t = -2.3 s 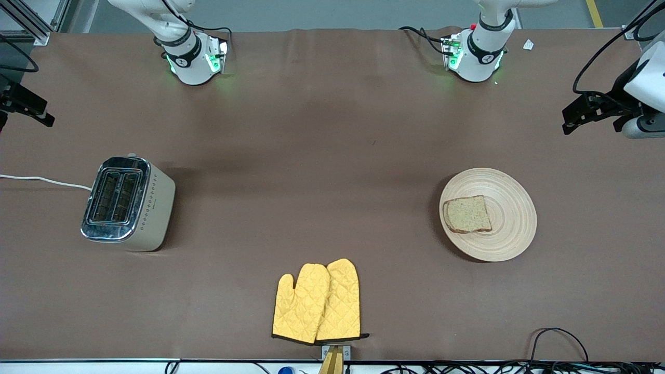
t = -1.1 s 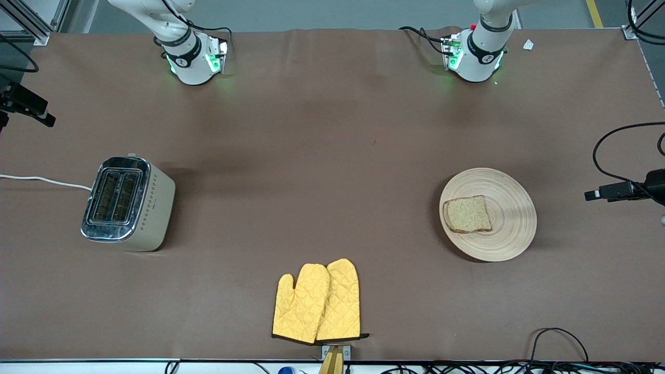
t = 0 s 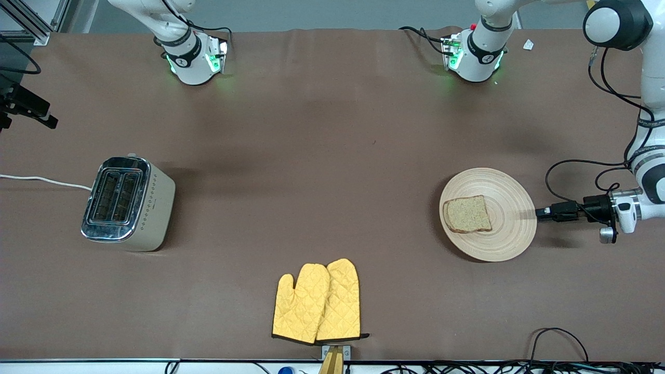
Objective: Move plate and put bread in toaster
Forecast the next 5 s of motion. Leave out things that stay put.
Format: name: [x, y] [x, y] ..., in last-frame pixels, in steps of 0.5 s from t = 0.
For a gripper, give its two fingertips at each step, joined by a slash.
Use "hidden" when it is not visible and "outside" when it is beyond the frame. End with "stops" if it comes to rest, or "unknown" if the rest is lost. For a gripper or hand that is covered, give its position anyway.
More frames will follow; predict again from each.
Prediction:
round wooden plate: [487, 214] [487, 214] [477, 217] [421, 215] [344, 218] [315, 212] [294, 205] [277, 199] stops
slice of bread: [468, 214] [467, 214] [456, 218] [399, 214] [323, 218] [294, 213] [275, 206] [260, 201] stops
robot's left gripper: [536, 213]/[539, 218] [523, 217]/[524, 220] [515, 222]/[515, 223] [457, 224]/[457, 225] [383, 229]/[384, 229] [330, 213]/[331, 214] [313, 204]/[314, 205] [308, 207]/[312, 210] [318, 227]/[333, 228] [386, 254]/[406, 251] [471, 231]/[503, 233]
robot's right gripper: [12, 125]/[55, 125] [16, 126]/[58, 126] [17, 127]/[60, 126] [17, 127]/[60, 126] [18, 127]/[60, 127] [58, 155]/[93, 154] [94, 179]/[127, 177] [136, 190]/[168, 190] [174, 189]/[203, 191] [201, 189]/[228, 191] [215, 183]/[243, 188]

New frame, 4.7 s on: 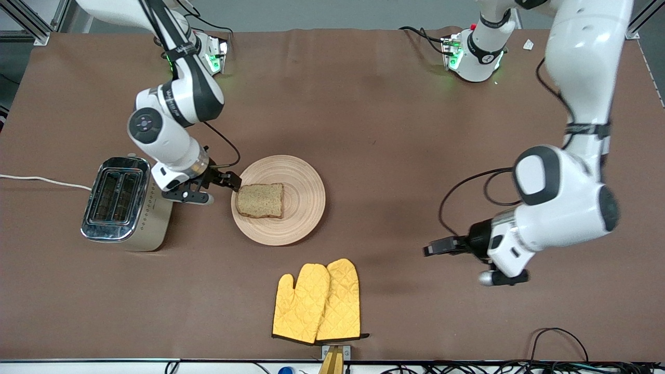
robot's left gripper: [424, 252]/[448, 251] [495, 213]/[531, 214] [536, 178]/[576, 178] [576, 126]/[620, 122] [567, 107]/[610, 103] [561, 119]/[605, 115] [563, 124]/[607, 120] stops
robot's right gripper: [209, 186]/[236, 189] [221, 184]/[249, 189] [229, 186]/[249, 191] [232, 193]/[249, 197] [238, 201]/[251, 205] [244, 204]/[245, 205] [241, 202]/[242, 202] [238, 202]/[239, 202] [234, 201]/[243, 203] [230, 200]/[252, 205] [239, 201]/[260, 206]

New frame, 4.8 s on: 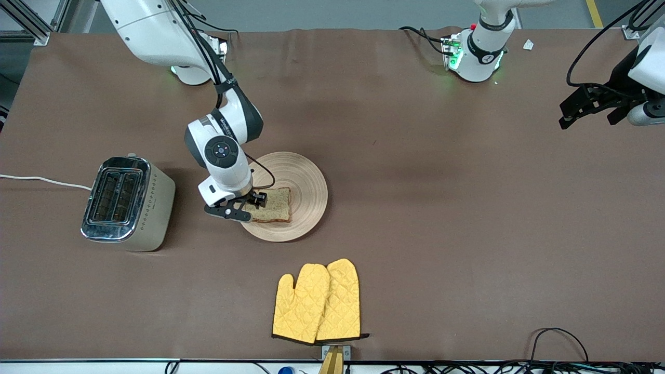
slice of bread: [268, 205] [268, 205] [268, 205] [268, 205] [268, 205] [266, 203] [257, 198] [237, 192] [171, 180] [116, 169] [98, 174]
robot's right gripper: [235, 202]/[258, 206] [243, 202]/[258, 205] [241, 203]/[256, 206] [244, 206]/[257, 208] [248, 207]/[253, 208] [250, 207]/[251, 207] [247, 204]/[248, 204] [214, 176]/[216, 176] [148, 162]/[150, 162] [107, 160]/[109, 160] [80, 168]/[81, 168]

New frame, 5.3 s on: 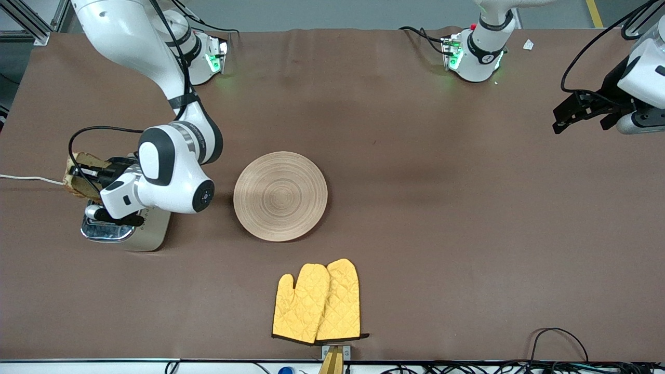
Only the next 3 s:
slice of bread: [86, 176] [91, 185] [97, 187] [103, 186] [110, 187] [116, 193] [118, 196]
robot's right gripper: [71, 170]/[73, 171] [78, 180]/[80, 181] [85, 181]/[86, 181] [92, 180]/[93, 180] [100, 180]/[102, 181] [96, 176]/[115, 187] [111, 179]/[146, 197]

